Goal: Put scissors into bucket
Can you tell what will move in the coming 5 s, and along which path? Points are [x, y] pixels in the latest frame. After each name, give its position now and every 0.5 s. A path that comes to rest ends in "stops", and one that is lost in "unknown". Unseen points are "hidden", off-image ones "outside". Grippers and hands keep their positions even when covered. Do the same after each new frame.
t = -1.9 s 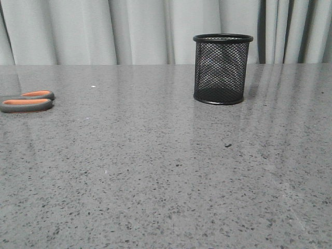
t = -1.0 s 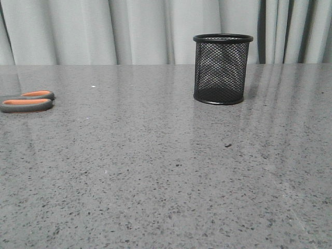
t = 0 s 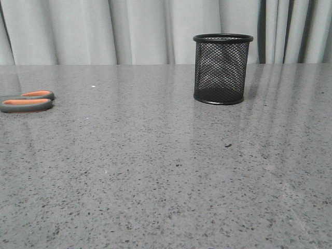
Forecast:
grey and orange scissors: [25, 102] [25, 102] [25, 102] [25, 102] [25, 102] [25, 102] [25, 102] [25, 102] [27, 101] [32, 62] hidden

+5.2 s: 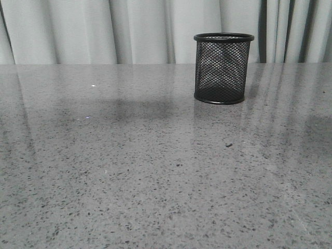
grey and orange scissors: hidden hidden hidden hidden hidden [247, 17] [249, 22] [250, 28] [249, 30] [248, 33] [247, 34]

